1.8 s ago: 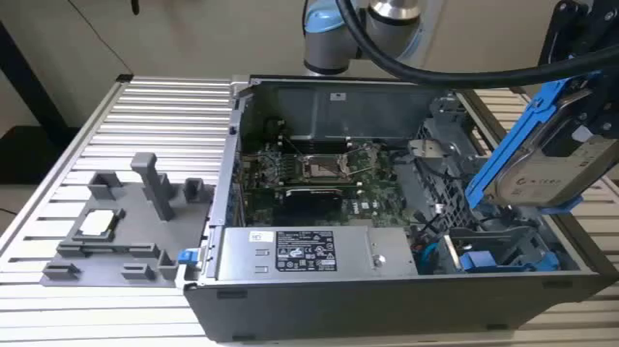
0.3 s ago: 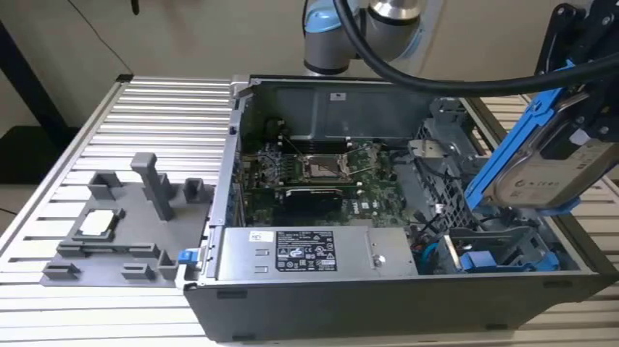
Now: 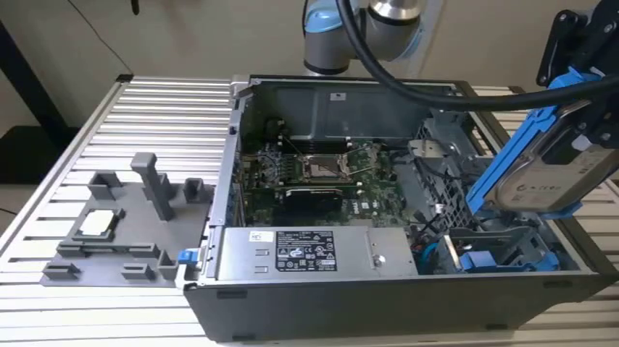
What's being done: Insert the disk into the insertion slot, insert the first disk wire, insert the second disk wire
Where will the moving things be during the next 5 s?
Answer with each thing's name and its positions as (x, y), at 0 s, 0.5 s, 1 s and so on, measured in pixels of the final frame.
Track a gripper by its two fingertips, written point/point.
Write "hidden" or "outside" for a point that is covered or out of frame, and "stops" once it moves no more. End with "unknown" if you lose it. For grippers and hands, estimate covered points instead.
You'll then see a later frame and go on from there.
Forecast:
hard disk in blue caddy: (568, 149) (569, 162) (566, 171) (562, 179) (558, 187) (553, 194) (547, 200) (543, 204) (541, 207) stops
gripper: (538, 142)/(554, 159) (540, 151)/(555, 169) (536, 159)/(550, 177) (533, 169)/(547, 187) (528, 175)/(541, 193) (523, 181)/(535, 199) (517, 186)/(530, 204) (513, 192)/(525, 210) stops

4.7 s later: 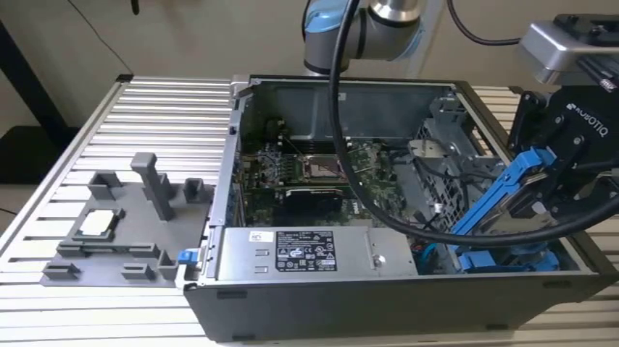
hard disk in blue caddy: (540, 208) (539, 209) (538, 210) (536, 211) (534, 213) (529, 217) (524, 222) (522, 224) (520, 226) (510, 234) (501, 242)
gripper: (509, 196)/(520, 214) (512, 192)/(524, 210) (514, 193)/(526, 211) (512, 194)/(523, 212) (507, 198)/(518, 216) (502, 202)/(512, 220) (498, 207)/(508, 224) (496, 209)/(506, 226) (496, 210)/(506, 227) (494, 207)/(507, 230) (498, 198)/(514, 227)

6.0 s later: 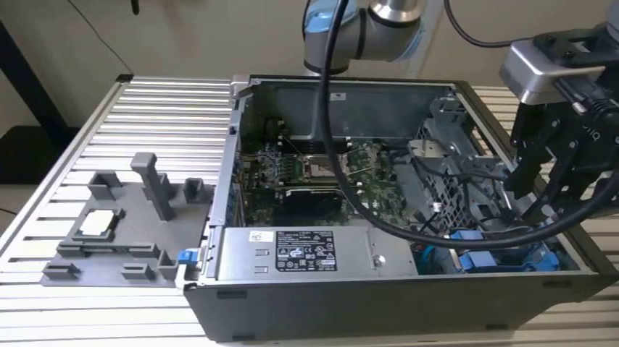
gripper: (514, 187)/(532, 215) (520, 184)/(539, 211) (518, 177)/(536, 204) (516, 176)/(535, 202) (514, 177)/(535, 202) (517, 181)/(532, 199) (522, 187)/(527, 194) (521, 189)/(526, 196) (520, 192)/(525, 199) stops

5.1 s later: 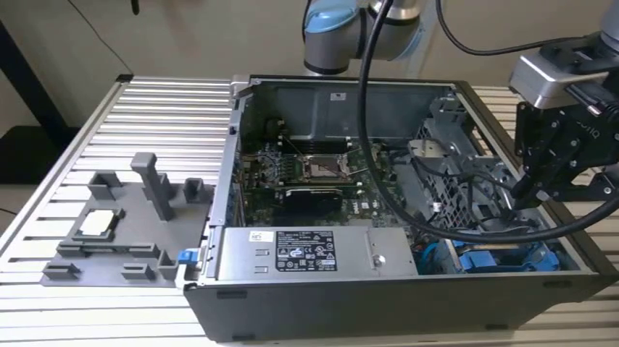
gripper: (522, 195)/(527, 201) (521, 197)/(526, 203) (525, 199)/(530, 205) (523, 200)/(528, 207) (520, 202)/(524, 209) (518, 205)/(522, 212) (519, 208)/(524, 214) (520, 209)/(525, 216) (520, 211)/(525, 217) (517, 215)/(521, 221) (515, 218)/(519, 224)

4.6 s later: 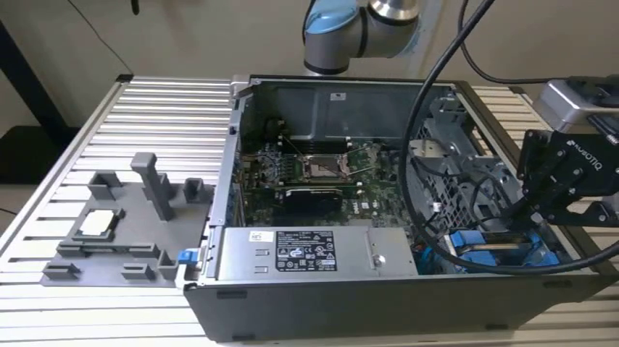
gripper: (516, 215)/(520, 222) (515, 218)/(519, 225) (514, 221)/(518, 228) (514, 221)/(518, 228) (514, 222)/(518, 229) (514, 223)/(518, 229) (515, 223)/(519, 230) (515, 223)/(518, 230) (514, 225)/(518, 232) (512, 226)/(517, 235) (517, 214)/(526, 231)

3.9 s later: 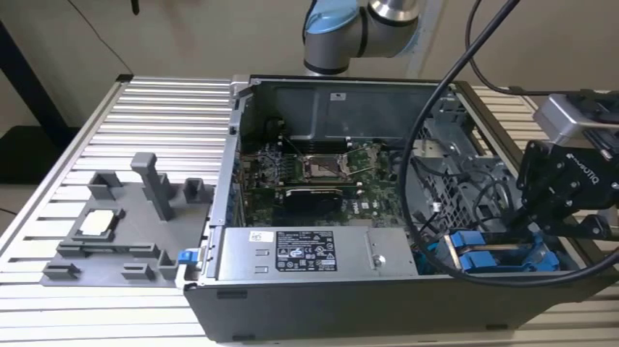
gripper: (514, 225)/(518, 231) (512, 227)/(516, 234) (515, 216)/(524, 233) (524, 205)/(535, 222) (532, 197)/(543, 214) (535, 193)/(547, 210) (535, 192)/(547, 210) (534, 191)/(546, 208) (526, 182)/(537, 198) (516, 172)/(526, 187) (504, 168)/(513, 182)

